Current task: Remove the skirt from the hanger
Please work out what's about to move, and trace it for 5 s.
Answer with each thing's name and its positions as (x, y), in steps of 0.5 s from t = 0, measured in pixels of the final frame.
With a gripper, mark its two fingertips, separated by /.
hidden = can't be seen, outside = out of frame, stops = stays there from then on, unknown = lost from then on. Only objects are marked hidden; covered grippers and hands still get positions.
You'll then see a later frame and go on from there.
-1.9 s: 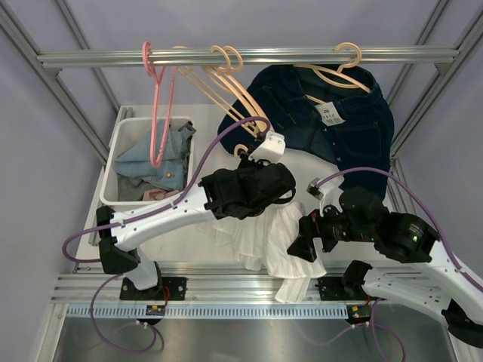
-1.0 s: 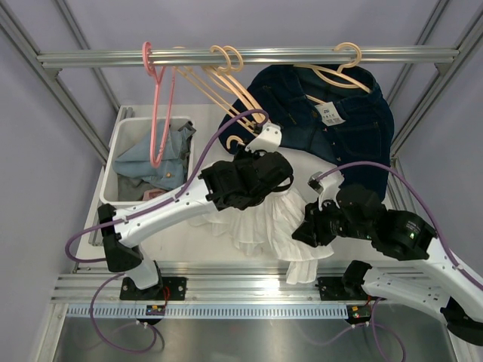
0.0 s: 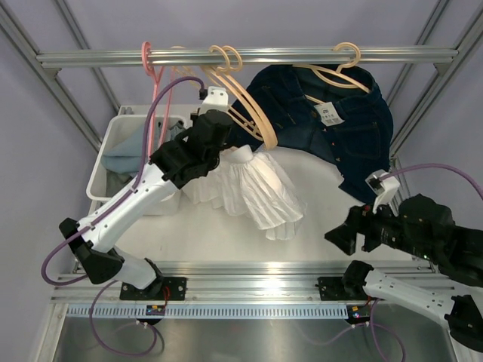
white ruffled skirt: (245, 189) (256, 217) (261, 231) (264, 230) (266, 229) stops
beige plastic hanger: (216, 136) (240, 160) (251, 170) (252, 169) (254, 167) stops
robot's left gripper: (207, 129)/(209, 130) (235, 149)/(237, 150) (241, 154)/(243, 155) (242, 151)/(244, 152) (244, 151)/(246, 152) stops
robot's right gripper: (325, 233)/(344, 224) (284, 207)/(309, 192) (271, 194)/(291, 179) (269, 193)/(283, 182) (273, 189)/(276, 186) (271, 190)/(281, 183) (270, 190)/(283, 182) (272, 189)/(285, 180) (274, 180)/(274, 180) (269, 189)/(287, 176) (270, 186)/(285, 176)

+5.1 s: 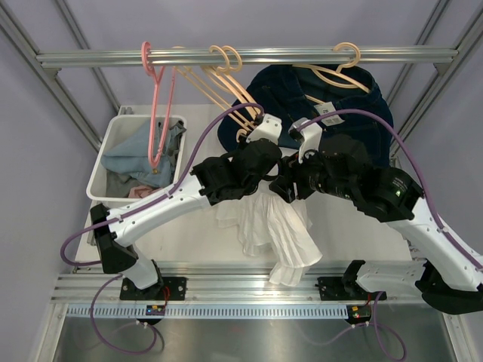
white ruffled skirt: (269, 228) (267, 228) (266, 228) (261, 223) (258, 214) (261, 209) (256, 230) (230, 228) stops
beige plastic hanger: (256, 167) (255, 167) (255, 167) (253, 160) (257, 155) (258, 156) (251, 187) (271, 193) (280, 191) (304, 207) (317, 231)
robot's left gripper: (247, 151)/(249, 151) (247, 151)/(249, 152) (246, 152)/(248, 153) (237, 137)/(238, 137) (233, 132)/(235, 132) (242, 127)/(244, 128) (245, 152)/(247, 153) (261, 146)/(263, 147) (268, 143)/(270, 144) (209, 141)/(247, 155) (214, 195)/(244, 208)
robot's right gripper: (270, 186)/(284, 177) (271, 187)/(281, 180) (275, 182)/(275, 182) (297, 200)/(297, 200) (296, 211)/(296, 211) (306, 212)/(306, 212) (310, 196)/(340, 189) (287, 205)/(310, 192) (289, 215)/(303, 206) (313, 217)/(325, 209) (358, 183)/(358, 183)

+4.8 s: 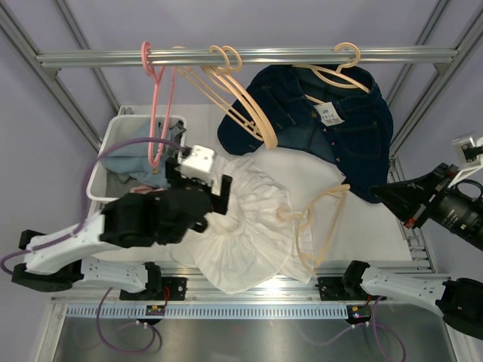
beige plastic hanger: (318, 228) (314, 237) (314, 238) (313, 238) (313, 238) (312, 238) (312, 232) (312, 221) (311, 211) (301, 205) (290, 199)
robot's left gripper: (195, 174)/(229, 185) (216, 200)/(245, 211) (206, 205)/(234, 214) (208, 206)/(237, 215) (212, 209)/(239, 219) (213, 209)/(240, 219) (212, 210)/(239, 220) (211, 211)/(238, 222) (243, 195)/(266, 212) (251, 177)/(274, 179) (258, 185)/(281, 183)
robot's right gripper: (369, 185)/(369, 185) (294, 215)/(312, 213) (290, 243)/(303, 246) (290, 246)/(296, 248) (295, 246)/(301, 248) (295, 249)/(300, 250) (291, 253)/(296, 255) (289, 252)/(289, 252) (298, 235)/(298, 235) (289, 236)/(289, 236) (282, 230)/(282, 230)

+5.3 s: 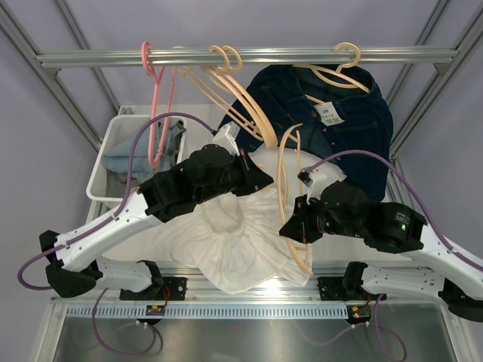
beige plastic hanger: (288, 196) (290, 194) (291, 191) (290, 189) (294, 190) (316, 191) (329, 186) (280, 172) (265, 156) (245, 157) (226, 139)
robot's left gripper: (271, 179)/(271, 179) (264, 176)/(265, 176) (282, 174)/(283, 174) (283, 169)/(283, 169) (284, 171)/(284, 170) (269, 177)/(298, 164) (216, 170)/(241, 164) (195, 188)/(222, 187) (188, 211)/(213, 213) (195, 214)/(221, 218) (195, 216)/(221, 220)
robot's right gripper: (281, 231)/(283, 231) (292, 230)/(317, 220) (279, 221)/(309, 210) (279, 228)/(305, 221) (290, 222)/(291, 222) (303, 220)/(305, 220) (326, 225)/(328, 224) (273, 213)/(275, 211) (258, 200)/(260, 198) (249, 205)/(250, 204) (216, 172)/(216, 172)

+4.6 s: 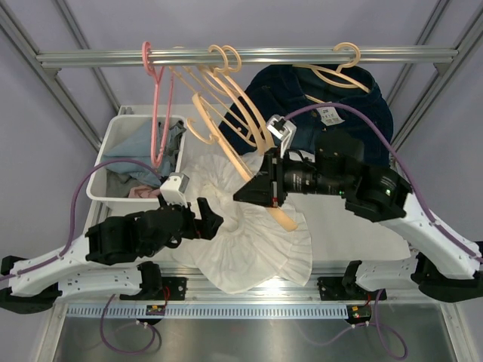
beige plastic hanger: (237, 160) (222, 132) (209, 112) (201, 100) (203, 102) (207, 104) (207, 104) (203, 102) (203, 102) (206, 101) (208, 101)
robot's left gripper: (195, 215)/(222, 219) (195, 216)/(221, 220) (194, 216)/(220, 220) (194, 216)/(219, 220) (195, 216)/(220, 221) (196, 217)/(221, 222) (196, 217)/(222, 222) (197, 218)/(222, 222) (196, 218)/(221, 222) (203, 221)/(230, 226) (208, 225)/(236, 231)
robot's right gripper: (234, 195)/(236, 194) (215, 151)/(216, 152) (192, 117)/(193, 118) (190, 99)/(190, 101) (192, 104)/(192, 106) (199, 107)/(199, 109) (199, 113)/(199, 115) (199, 117)/(202, 125) (199, 119)/(208, 135) (214, 121)/(233, 129) (223, 124)/(248, 123)

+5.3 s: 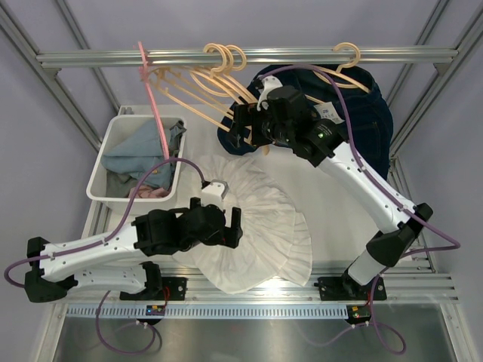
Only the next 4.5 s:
white ruffled skirt: (230, 226) (230, 226) (230, 226) (217, 212) (183, 173) (148, 135) (103, 110) (68, 92) (84, 101) (115, 123)
beige plastic hanger: (210, 101) (214, 100) stops
pink plastic hanger: (155, 105) (157, 103) (154, 105) (159, 104) (156, 104) (152, 104) (144, 104) (147, 104) (154, 104) (153, 104)
robot's left gripper: (214, 225)/(241, 232) (214, 228)/(241, 236) (227, 231)/(253, 240) (242, 227)/(266, 235) (244, 232)/(245, 232) (161, 127)/(161, 127) (59, 47)/(60, 46) outside (88, 47)/(89, 46) (79, 101)/(80, 101)
robot's right gripper: (229, 137)/(255, 132) (240, 142)/(267, 136) (288, 151)/(318, 146) (322, 165)/(352, 160) (336, 167)/(365, 162) (352, 159)/(381, 153) (340, 160)/(370, 154) (327, 161)/(356, 154) (325, 164)/(355, 157) (324, 164)/(353, 156)

